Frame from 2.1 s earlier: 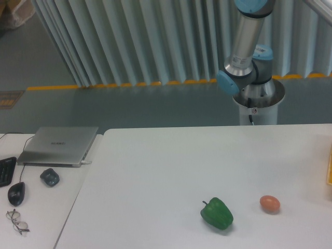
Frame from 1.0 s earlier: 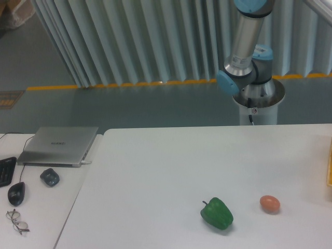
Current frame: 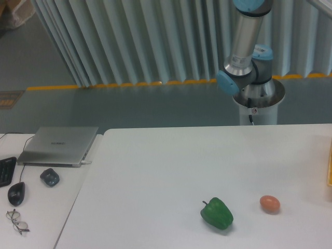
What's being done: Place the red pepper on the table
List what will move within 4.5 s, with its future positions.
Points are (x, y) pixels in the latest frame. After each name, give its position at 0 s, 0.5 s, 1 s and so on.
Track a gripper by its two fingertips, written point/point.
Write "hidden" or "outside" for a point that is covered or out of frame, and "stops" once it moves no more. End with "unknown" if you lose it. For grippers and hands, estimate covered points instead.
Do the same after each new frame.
red bell pepper: hidden hidden (316, 156) (294, 178) (280, 179) (271, 181) (268, 185) stops
gripper: outside outside outside (311, 181)/(311, 181) (291, 177)/(291, 177) (295, 182)/(284, 166) (301, 180)/(285, 160) (306, 183)/(292, 163) (313, 185)/(301, 163) (314, 184)/(303, 162)

